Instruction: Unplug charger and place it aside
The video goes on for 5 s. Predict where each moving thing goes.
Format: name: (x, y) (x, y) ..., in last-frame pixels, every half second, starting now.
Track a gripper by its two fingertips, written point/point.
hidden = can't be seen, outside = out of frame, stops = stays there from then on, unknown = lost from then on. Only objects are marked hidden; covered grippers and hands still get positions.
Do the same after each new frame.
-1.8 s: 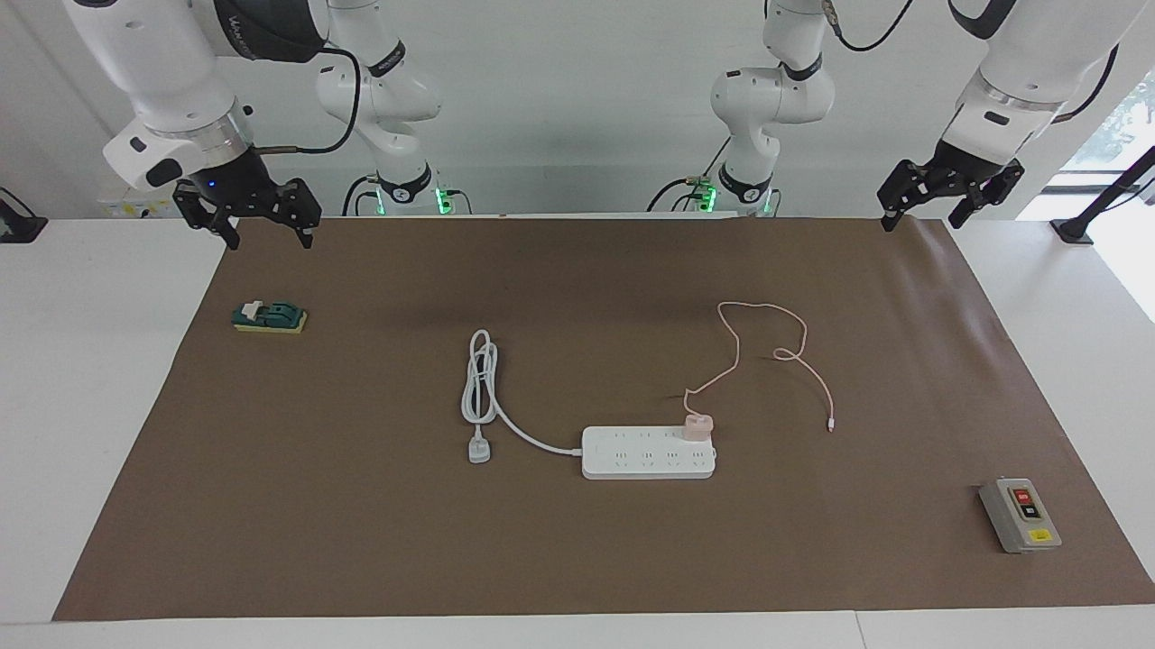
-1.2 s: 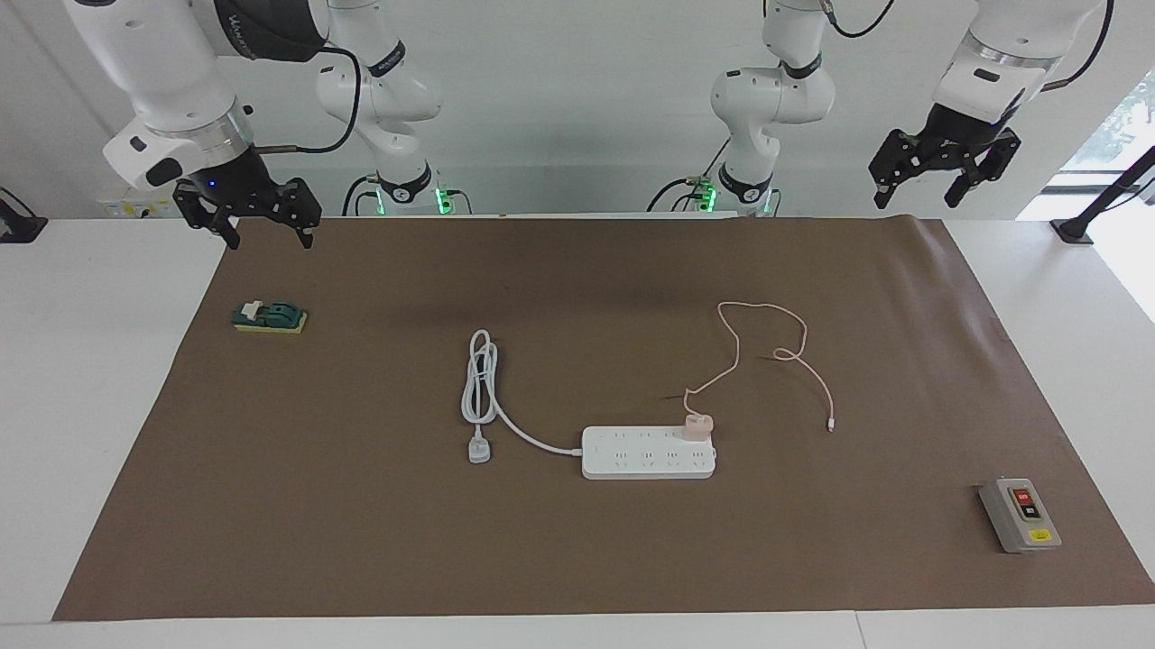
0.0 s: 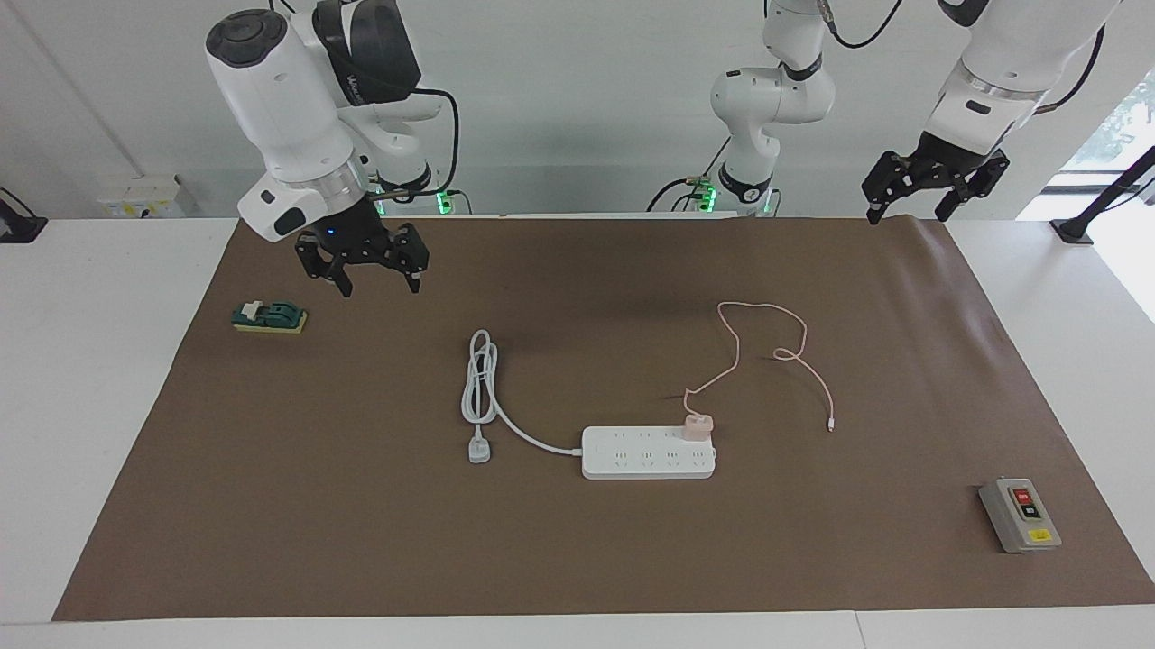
robot's left gripper: (876, 219)/(939, 215) (846, 274)/(892, 250) (812, 343)/(819, 298) (774, 403)/(763, 353) (768, 431)/(753, 381) (737, 447)/(721, 397) (694, 450)/(682, 402) (704, 456)/(692, 408) (699, 444)/(693, 422) stops
robot's right gripper: (355, 293)/(417, 290) (418, 320)/(470, 324) (488, 364)/(517, 386) (591, 366)/(594, 407) (588, 411)/(580, 455) (586, 375)/(590, 422) (587, 389)/(595, 434) (583, 412)/(591, 458) (585, 432)/(594, 478) (597, 433)/(605, 476) (597, 433)/(605, 476)

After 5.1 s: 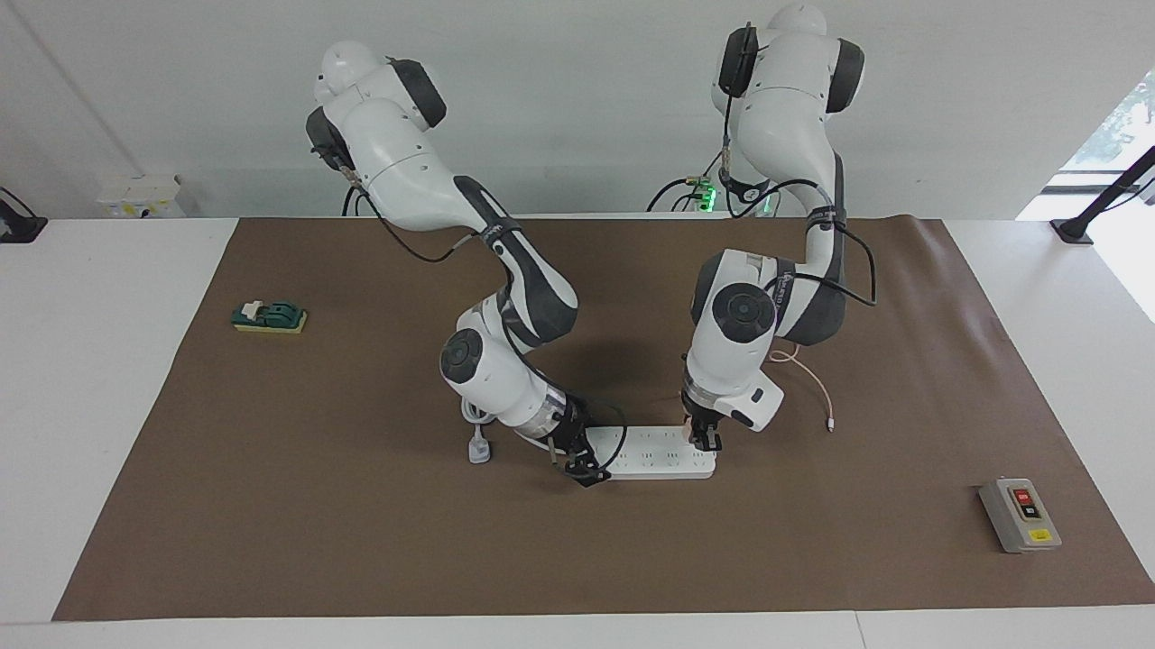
pink charger with cable: (698, 425) (705, 423) (715, 415) (716, 392) (729, 312) (761, 273) (801, 291) (811, 317) (799, 321) (788, 326) (787, 326)
robot's left gripper: (697, 440)/(693, 423) (708, 435)/(704, 418) (714, 428)/(711, 411) (710, 397)/(716, 382) (716, 315)/(728, 305) (750, 266)/(764, 259) (798, 300)/(810, 293) (834, 293)/(865, 268) (878, 292)/(912, 262) (1003, 213)/(1028, 185) (974, 178)/(1016, 159)
robot's right gripper: (597, 433)/(605, 476) (597, 433)/(605, 476) (597, 433)/(605, 476) (607, 423)/(617, 467) (562, 374)/(588, 413) (416, 333)/(465, 348) (326, 263)/(387, 269) (264, 225)/(327, 229) (256, 233)/(320, 236) (194, 239)/(254, 243) (227, 245)/(290, 245)

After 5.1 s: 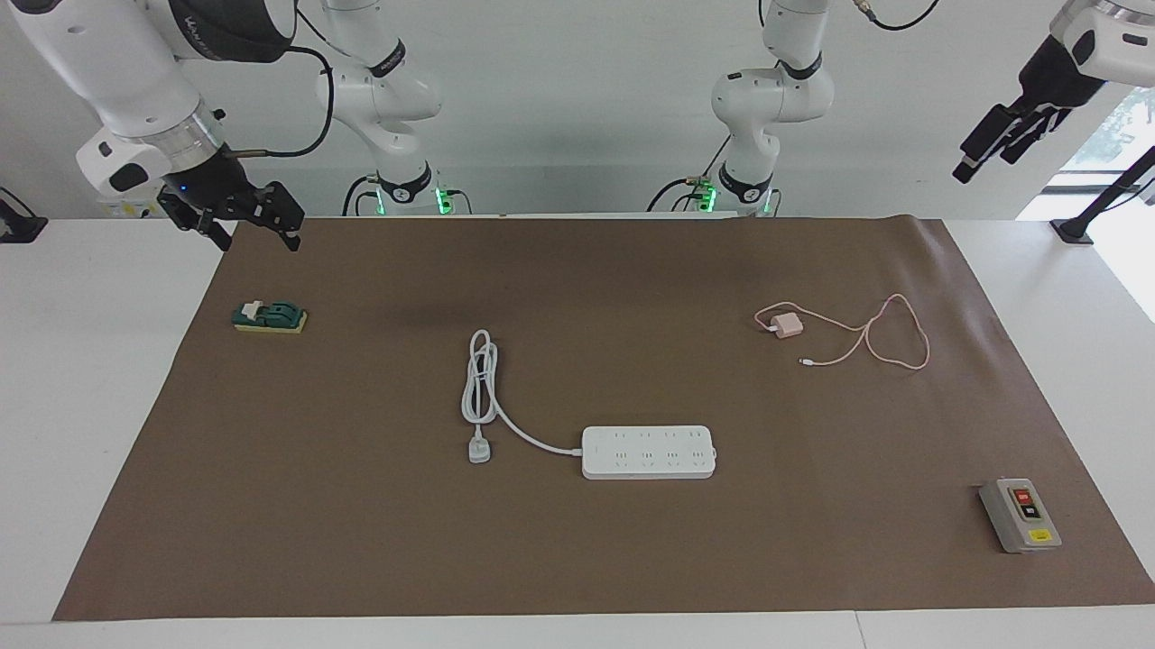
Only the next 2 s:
robot's left gripper: (962, 176)/(1006, 158) (934, 175)/(988, 166) (900, 186)/(957, 182) (891, 189)/(951, 188) (893, 199)/(954, 198)

